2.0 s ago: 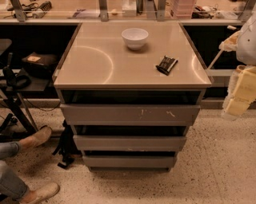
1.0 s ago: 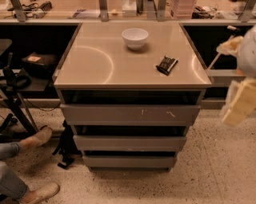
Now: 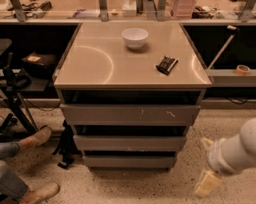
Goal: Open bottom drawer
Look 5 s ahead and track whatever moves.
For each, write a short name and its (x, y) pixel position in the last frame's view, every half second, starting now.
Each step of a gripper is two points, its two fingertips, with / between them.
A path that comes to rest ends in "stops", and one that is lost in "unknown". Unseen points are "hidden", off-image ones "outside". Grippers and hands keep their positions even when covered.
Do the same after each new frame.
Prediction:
robot gripper: (202, 140)/(196, 196) (195, 169)/(189, 202) (192, 178)/(186, 202) (190, 176)/(182, 202) (183, 169)/(174, 202) (177, 163)/(169, 199) (169, 162)/(162, 200) (159, 154)/(148, 187) (156, 151)/(144, 181) (159, 151)/(145, 178) (164, 150)/(148, 176)

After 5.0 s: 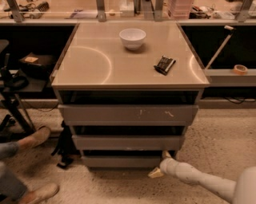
gray bottom drawer: (130, 160) (130, 160) (130, 160) (130, 160) (130, 161) (129, 161) (129, 162) (129, 163) (129, 163) (129, 164) (128, 165)
robot gripper: (164, 150)/(148, 176) (159, 150)/(144, 175) (154, 151)/(139, 175) (156, 151)/(141, 172) (153, 151)/(142, 167) (150, 152)/(143, 165) (148, 155)/(143, 166) (148, 157)/(143, 167) (148, 157)/(143, 168) (150, 160)/(145, 170) (156, 162)/(153, 172)

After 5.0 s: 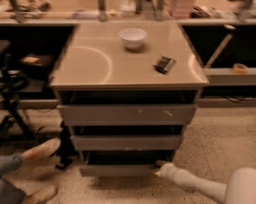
robot gripper: (156, 162)/(153, 172) (166, 169)/(164, 173) (168, 183)/(166, 185) (169, 182)/(164, 187) (171, 178)/(160, 191) (172, 169)/(158, 190) (173, 159)/(156, 189) (164, 151)/(151, 177) (163, 152)/(153, 173) (162, 153)/(154, 168) (160, 155)/(155, 166)

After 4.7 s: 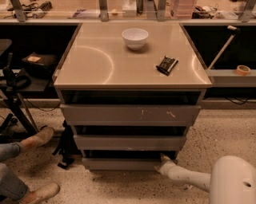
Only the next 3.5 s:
gray bottom drawer: (130, 162) (130, 162) (130, 163) (130, 167) (130, 172) stops
robot gripper: (161, 154)/(154, 167) (160, 155)/(155, 166) (160, 160)/(156, 168) (161, 168)/(158, 175) (162, 180)/(160, 186) (162, 180)/(160, 184) (163, 179)/(158, 189) (164, 178)/(156, 193)

